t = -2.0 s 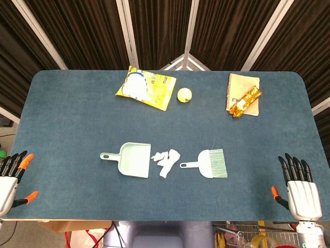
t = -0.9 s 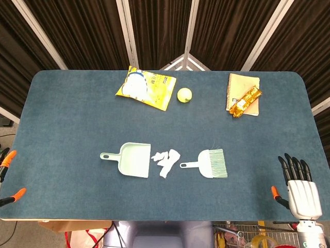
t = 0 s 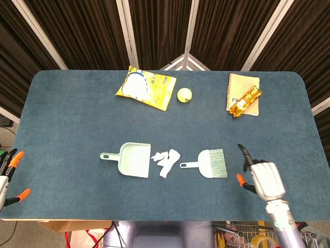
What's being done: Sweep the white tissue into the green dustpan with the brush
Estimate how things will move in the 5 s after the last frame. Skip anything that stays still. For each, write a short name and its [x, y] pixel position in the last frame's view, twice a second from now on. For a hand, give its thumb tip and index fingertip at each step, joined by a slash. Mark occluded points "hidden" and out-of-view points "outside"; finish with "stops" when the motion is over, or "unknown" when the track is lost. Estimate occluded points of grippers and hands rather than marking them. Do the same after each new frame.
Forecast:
green hand brush: [209, 164] [209, 164] [209, 164] [209, 164] [209, 164] [209, 164] [204, 162] [199, 158] [197, 154] stops
left robot hand: [30, 190]/[23, 152] [30, 190]/[24, 152] [30, 190]/[25, 152] [31, 190]/[25, 152] [32, 190]/[27, 152] [32, 189]/[27, 152] [32, 190]/[27, 152] [40, 187]/[38, 150] [58, 180]/[63, 144] [84, 165]/[91, 135] [95, 166]/[100, 146]
right robot hand: [238, 175]/[239, 145] [198, 174]/[194, 158] [183, 173]/[179, 157] [190, 170]/[187, 155] [195, 171]/[193, 157] [193, 171]/[191, 159] [190, 168]/[189, 156] [188, 161]/[188, 149] [189, 157]/[190, 144] [192, 156]/[192, 143] [192, 157]/[192, 144]

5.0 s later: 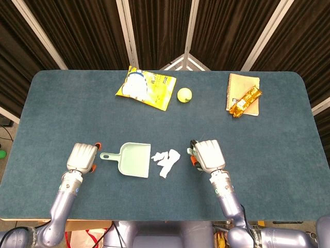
green dustpan: [130, 160] [130, 160] [132, 161] [136, 163] [142, 165] [144, 166] [144, 167] [142, 167] [140, 167] [146, 169] [147, 170]
green hand brush: [198, 154] [198, 155] [199, 156] [199, 156] [200, 155] [201, 154] [200, 159] [200, 163] [198, 164] [185, 174] [170, 181]
long crumpled white tissue: [170, 163] [170, 163] [170, 163] [170, 164] [172, 166] [174, 168] [175, 169] [176, 170] [176, 171] [174, 174] [153, 173]
small crumpled white tissue: [160, 158] [160, 158] [161, 158] [163, 158] [168, 159] [169, 159] [170, 159] [170, 157] stops
left robot hand: [95, 166]/[100, 146] [103, 163]/[107, 147] [108, 163]/[111, 149] [112, 164]/[115, 152] [119, 167]/[121, 155] [121, 168]/[123, 157] [122, 169]/[123, 159] [119, 169]/[121, 158] [117, 168]/[119, 157] [123, 171]/[125, 161] [124, 172]/[126, 161]
right robot hand: [192, 157]/[192, 144] [193, 157]/[193, 144] [193, 157]/[193, 145] [194, 158]/[194, 144] [198, 156]/[198, 144] [202, 156]/[202, 143] [202, 162]/[201, 148] [201, 165]/[199, 152] [197, 166]/[196, 154] [179, 177]/[178, 167] [165, 177]/[166, 168]

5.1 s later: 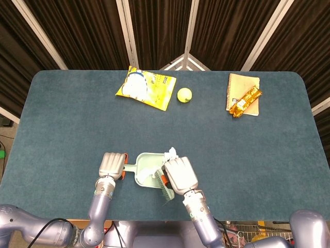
green dustpan: [147, 170] [146, 169] [143, 165] [142, 162] [145, 163] [146, 163] [145, 162] [146, 163] [150, 165] [151, 166] [153, 166]
green hand brush: [168, 182] [178, 163] [192, 154] [195, 155] [180, 164] [175, 160] [186, 147] [188, 160] [176, 168] [172, 161] [179, 153]
long crumpled white tissue: [150, 173] [150, 172] [147, 168] [146, 165] [149, 166] [149, 166] [149, 165] [150, 166] [151, 168] [148, 166] [148, 167]
small crumpled white tissue: [171, 156] [170, 156] [170, 156] [169, 156] [167, 154] [164, 155] [164, 158] [164, 159] [162, 161] [158, 158] [158, 159]
left robot hand: [124, 172]/[126, 161] [123, 171]/[125, 160] [120, 168]/[121, 157] [119, 166]/[120, 155] [123, 167]/[124, 156] [123, 166]/[125, 155] [122, 165]/[123, 155] [124, 166]/[125, 155] [127, 168]/[129, 158] [129, 168]/[130, 158] [130, 169]/[132, 158]
right robot hand: [163, 176]/[164, 167] [175, 156]/[176, 148] [189, 146]/[191, 139] [191, 148]/[192, 141] [175, 158]/[176, 150] [171, 153]/[173, 146] [182, 141]/[184, 134] [183, 153]/[185, 146] [169, 160]/[171, 153] [167, 154]/[168, 146] [174, 144]/[176, 138]

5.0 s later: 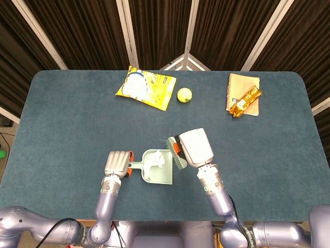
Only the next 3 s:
green hand brush: [179, 152] [185, 153] [202, 144] [235, 138] [215, 169] stops
left robot hand: [130, 169]/[132, 158] [129, 172]/[130, 142] [119, 167]/[120, 136] [103, 163]/[102, 130] [101, 167]/[100, 130] [78, 181]/[79, 144] [56, 195]/[58, 158]
right robot hand: [175, 144]/[176, 137] [181, 141]/[183, 134] [197, 132]/[199, 126] [226, 126]/[227, 118] [217, 136]/[218, 126] [235, 162]/[234, 141] [253, 188]/[250, 157]

